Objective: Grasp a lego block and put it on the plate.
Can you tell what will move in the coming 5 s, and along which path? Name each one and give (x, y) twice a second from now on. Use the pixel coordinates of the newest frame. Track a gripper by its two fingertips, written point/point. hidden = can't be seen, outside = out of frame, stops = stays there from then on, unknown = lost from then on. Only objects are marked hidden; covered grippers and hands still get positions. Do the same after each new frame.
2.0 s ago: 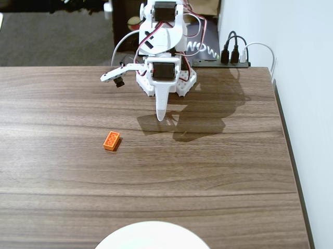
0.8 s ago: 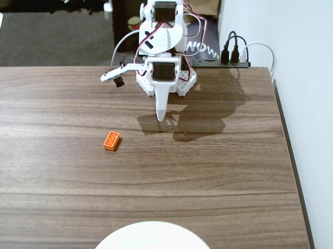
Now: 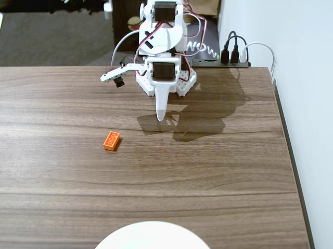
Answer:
gripper: (160, 120)/(160, 120) (160, 120)/(160, 120) (155, 120)/(155, 120) (146, 118)/(146, 118) (145, 118)/(145, 118) (135, 115)/(135, 115) (124, 111)/(124, 111) (120, 111)/(120, 111) stops

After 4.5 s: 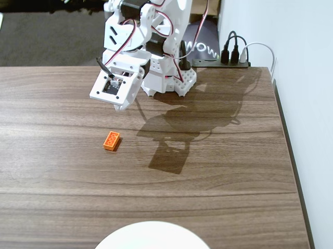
gripper: (118, 111)/(118, 111) (119, 112)/(119, 112) (120, 111)/(127, 112) (112, 106)/(144, 115) (101, 115)/(137, 125) (97, 131)/(134, 139) (101, 143)/(138, 151) (106, 144)/(140, 152) (106, 146)/(127, 151) (107, 145)/(117, 148) (108, 145)/(114, 146)

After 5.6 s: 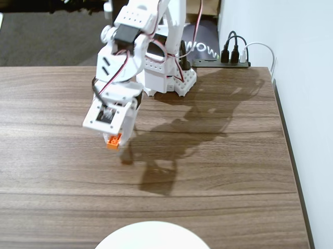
orange lego block: (114, 141) (119, 152) (124, 164) (129, 190) (136, 219) (138, 235) (139, 242) hidden hidden hidden hidden
gripper: (108, 145)/(115, 147) (113, 147)/(121, 149) (116, 163)/(124, 165) (123, 193)/(132, 194) (134, 226)/(142, 227) (134, 243)/(142, 244) outside outside (141, 244)/(159, 248) (143, 204)/(163, 207) (152, 157)/(156, 158)

